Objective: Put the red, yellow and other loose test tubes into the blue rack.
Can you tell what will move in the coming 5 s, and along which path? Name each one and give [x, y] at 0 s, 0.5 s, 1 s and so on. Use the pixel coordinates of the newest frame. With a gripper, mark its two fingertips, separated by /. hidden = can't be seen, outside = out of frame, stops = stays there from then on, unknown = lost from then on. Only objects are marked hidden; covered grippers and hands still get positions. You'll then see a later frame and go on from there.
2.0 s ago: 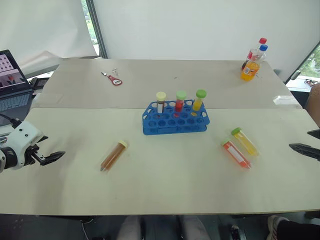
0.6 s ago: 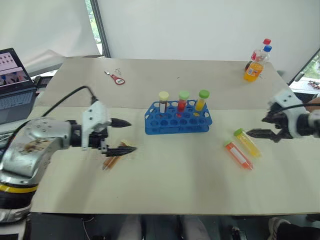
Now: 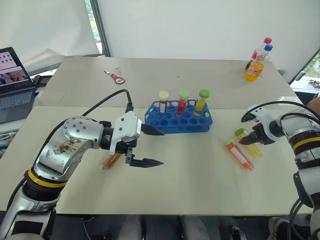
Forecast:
yellow test tube with green cap: [247, 143] [241, 113] [211, 101] [208, 105] [204, 108] [203, 114] [204, 117] [207, 118] hidden hidden hidden
red test tube with green cap: [238, 155] [238, 155] [238, 155] [238, 155] [238, 155] [238, 155] [239, 155] [240, 156] [221, 137] [197, 114] [187, 106]
left gripper: [164, 163]/[165, 134] [158, 151]/[154, 126] [161, 143]/[154, 118] [166, 139]/[158, 116] [172, 136]/[162, 115] [172, 135]/[162, 115] [170, 148]/[163, 125] [166, 170]/[166, 142] [161, 160]/[157, 134] [153, 147]/[147, 123] [153, 142]/[146, 118]
right gripper: [239, 142]/[250, 131] [231, 113]/[241, 106] [203, 97]/[216, 94] [201, 100]/[213, 99] [199, 103]/[211, 103] [206, 119]/[223, 113] [218, 137]/[235, 127] [228, 155]/[241, 146] [212, 135]/[223, 129] [190, 110]/[201, 106] [181, 101]/[192, 98]

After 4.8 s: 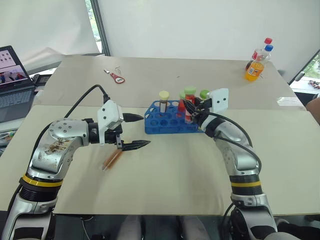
yellow test tube with green cap: hidden hidden hidden [203, 117] [206, 117] [206, 118] [209, 118] stops
red test tube with green cap: [190, 105] [183, 108] [183, 113] [182, 117] [185, 117] [186, 118] [188, 118] stops
brown test tube with cream cap: [115, 155] [115, 155] [115, 155] [115, 155] [117, 154] [116, 154] [127, 143] [156, 118] [176, 105] [176, 107] [172, 113]
left gripper: [151, 142]/[145, 118] [155, 141]/[147, 118] [147, 135]/[137, 115] [132, 132]/[121, 115] [124, 149]/[116, 141] [124, 154]/[117, 148] [136, 142]/[130, 134] [165, 117]/[158, 108] [184, 103]/[176, 96] [184, 105]/[176, 99] [181, 112]/[169, 104]
right gripper: [183, 100]/[194, 97] [176, 103]/[189, 101] [176, 113]/[191, 108] [180, 130]/[197, 120] [180, 163]/[188, 142] [183, 168]/[190, 145] [192, 164]/[200, 141] [198, 153]/[210, 133] [202, 147]/[217, 130] [205, 147]/[222, 131] [209, 134]/[228, 120]

